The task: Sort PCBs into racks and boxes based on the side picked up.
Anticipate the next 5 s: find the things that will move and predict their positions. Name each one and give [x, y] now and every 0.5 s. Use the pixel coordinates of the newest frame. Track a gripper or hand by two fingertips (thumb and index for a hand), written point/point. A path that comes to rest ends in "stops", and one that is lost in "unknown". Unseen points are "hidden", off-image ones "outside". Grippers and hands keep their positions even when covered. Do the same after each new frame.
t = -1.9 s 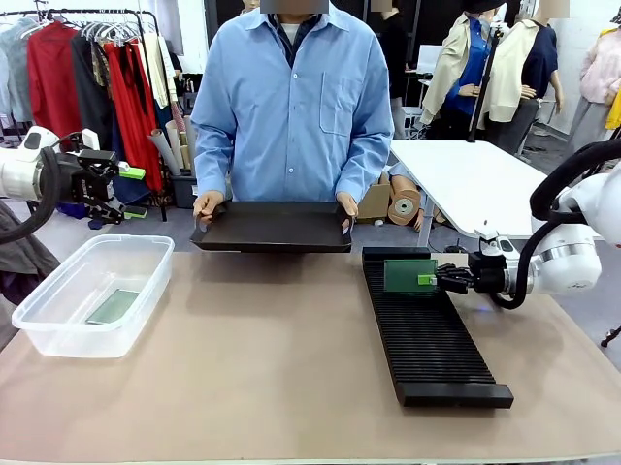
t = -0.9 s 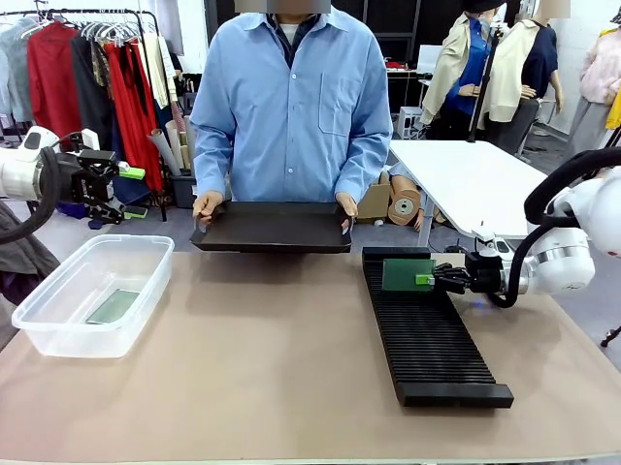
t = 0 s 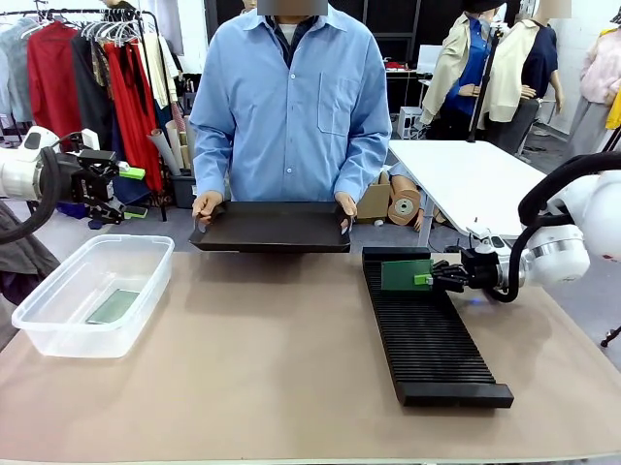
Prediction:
black tray: [272, 227] [272, 228] [272, 228] [273, 229] [273, 231] [274, 232] [275, 233] [276, 235] [276, 236] stops
hand on the right: [349, 214]/[343, 225] [349, 214]/[343, 225] [350, 215]/[345, 226] [351, 216]/[345, 227] [352, 218]/[346, 229] [353, 220]/[347, 231] [354, 222]/[348, 232] [355, 223]/[349, 234] [355, 225]/[349, 235] stops
robot's right gripper: [413, 279]/[413, 280] [412, 280]/[413, 281] [418, 279]/[420, 282] [421, 271]/[430, 279] [423, 269]/[436, 280] [423, 269]/[436, 280] [423, 269]/[436, 280] [423, 269]/[436, 280] [435, 248]/[448, 259] [444, 232]/[458, 238] [455, 235]/[475, 219]

